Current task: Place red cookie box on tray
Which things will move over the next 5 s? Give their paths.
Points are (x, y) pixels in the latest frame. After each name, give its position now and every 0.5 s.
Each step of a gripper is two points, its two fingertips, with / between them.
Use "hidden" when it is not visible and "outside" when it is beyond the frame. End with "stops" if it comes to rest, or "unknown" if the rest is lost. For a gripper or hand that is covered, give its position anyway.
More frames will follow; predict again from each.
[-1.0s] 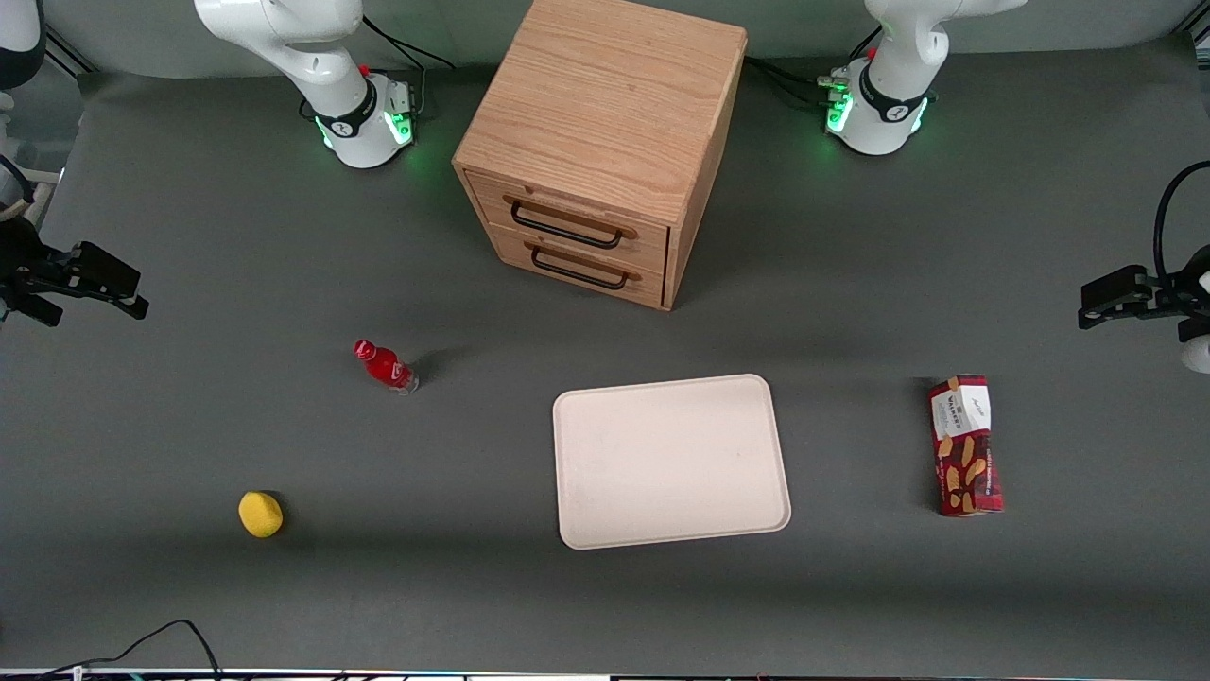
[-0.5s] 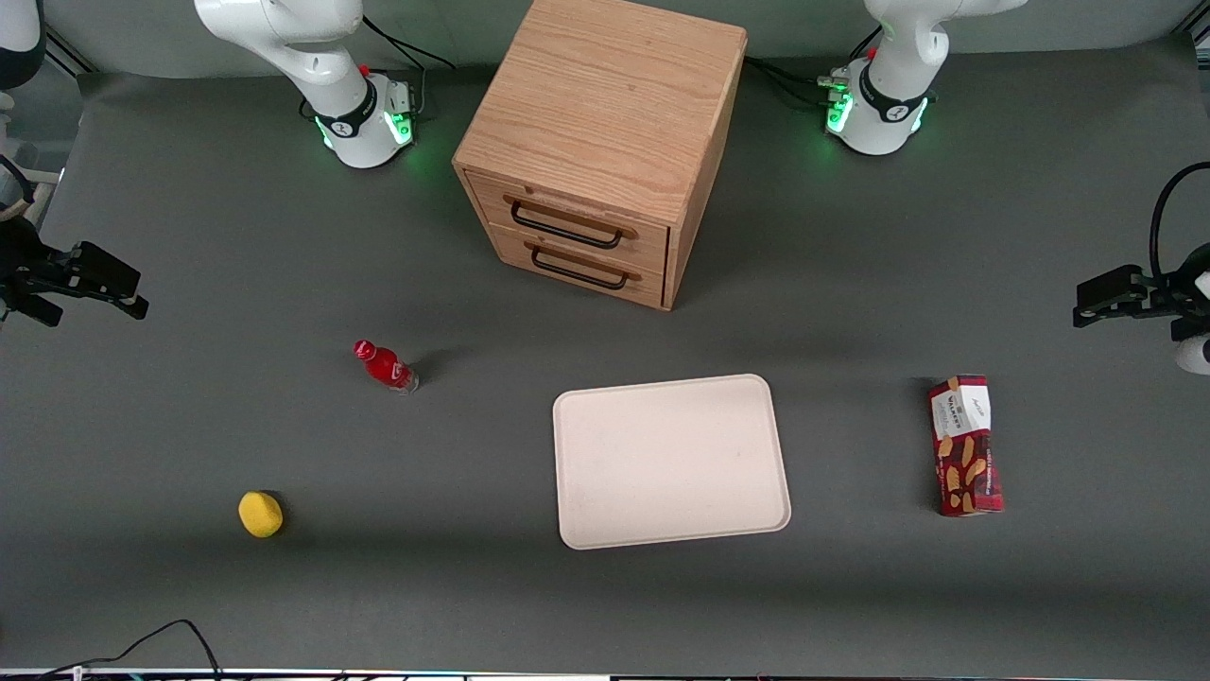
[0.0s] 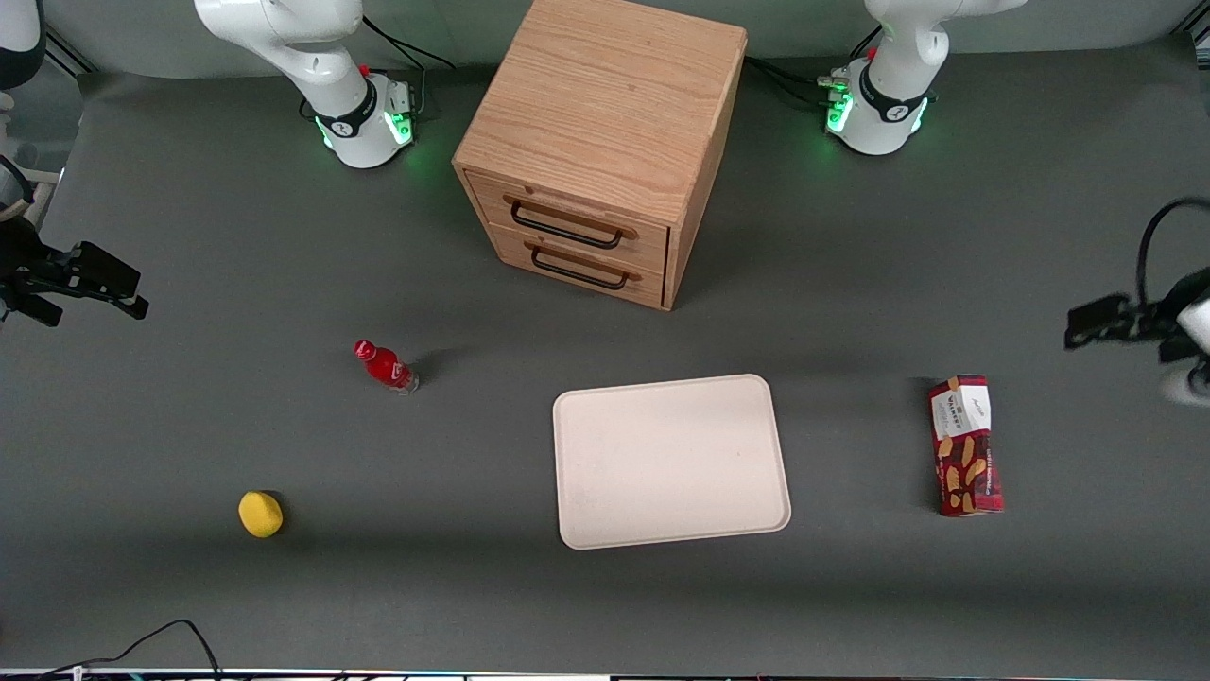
red cookie box: (964, 446) (964, 446) (964, 446) (964, 446) (979, 450) (978, 445) (872, 425) (769, 411) (752, 439) (751, 451) (752, 454)
gripper: (1069, 343)/(1156, 355) (992, 439)/(1060, 451) (961, 465)/(1021, 475) (942, 464)/(994, 474) (967, 467)/(979, 470) (972, 465)/(980, 466) (859, 427)/(868, 426) (766, 432)/(774, 431) (748, 461)/(755, 460) (747, 472)/(754, 472) (740, 473)/(783, 469)

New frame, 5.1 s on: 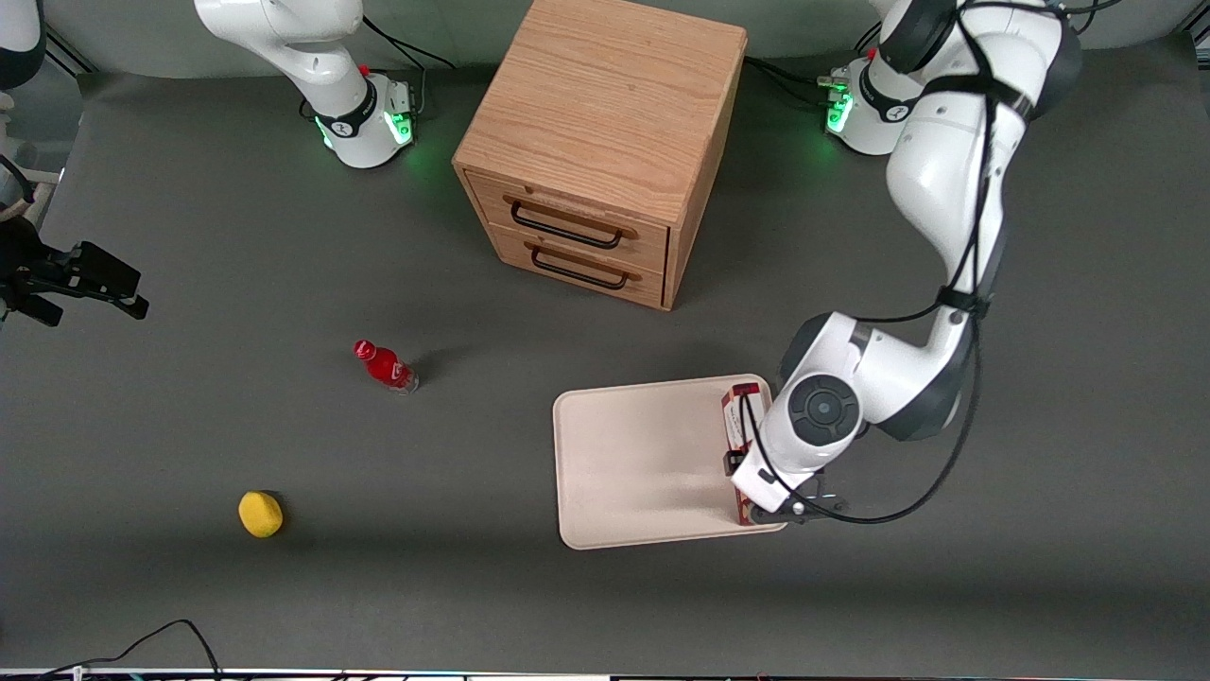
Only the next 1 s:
gripper: (744, 470)/(795, 464) (885, 413)/(962, 410) (1005, 361)/(1092, 365)

